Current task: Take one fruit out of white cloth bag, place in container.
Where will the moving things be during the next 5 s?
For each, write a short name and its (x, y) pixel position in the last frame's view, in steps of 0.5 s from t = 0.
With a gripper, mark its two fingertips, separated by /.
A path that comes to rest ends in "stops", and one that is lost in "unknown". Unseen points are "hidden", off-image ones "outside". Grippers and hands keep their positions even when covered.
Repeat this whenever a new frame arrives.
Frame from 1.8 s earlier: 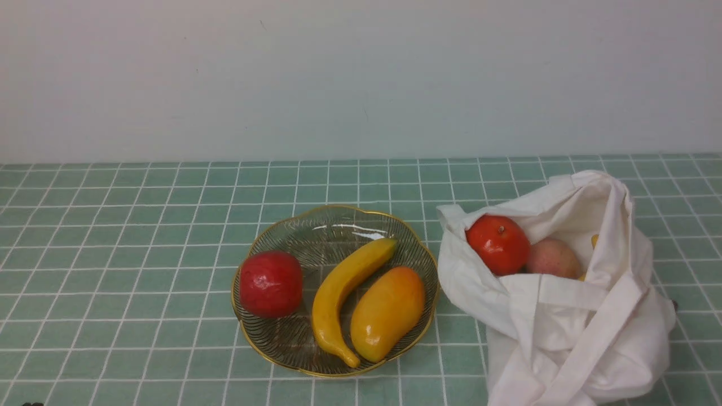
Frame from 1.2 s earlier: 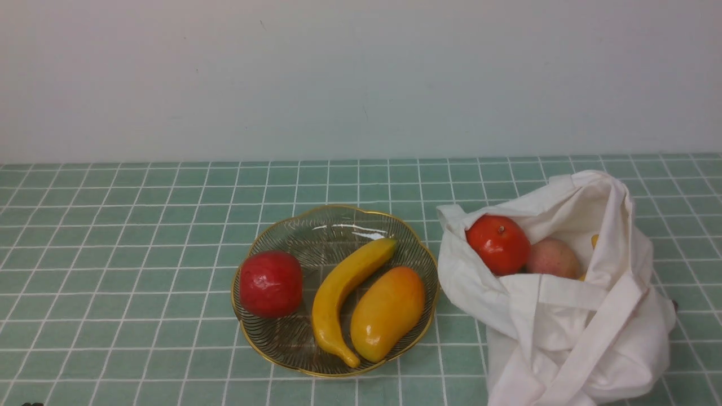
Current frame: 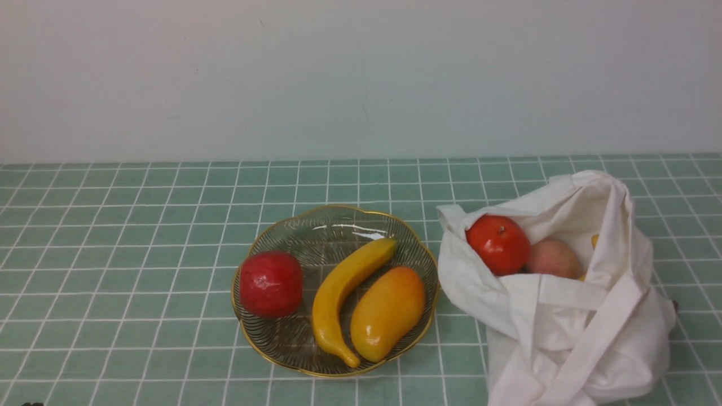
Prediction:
red-orange tomato-like fruit: (498, 245) (498, 245) (498, 245) (498, 245) (494, 246) (494, 247) (497, 248) (500, 240) (451, 222) (369, 202) (321, 205)
robot's right gripper: outside outside outside (599, 265)/(599, 265) (500, 246)/(511, 243) (482, 224)/(523, 213) (469, 251)/(522, 237) (484, 253)/(527, 238) (497, 187)/(546, 173) (402, 189)/(447, 174) (318, 216)/(359, 194)

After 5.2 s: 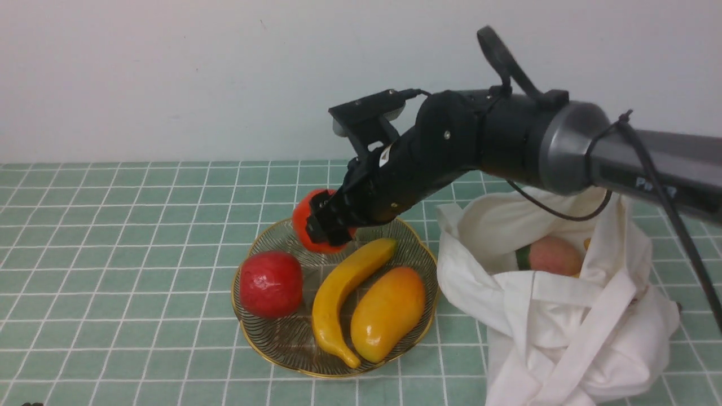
red-orange tomato-like fruit: (323, 221) (317, 236) stops
robot's right gripper: (316, 232)/(356, 212) (317, 244)/(359, 222) (377, 202)/(405, 182) outside outside outside outside outside outside stops

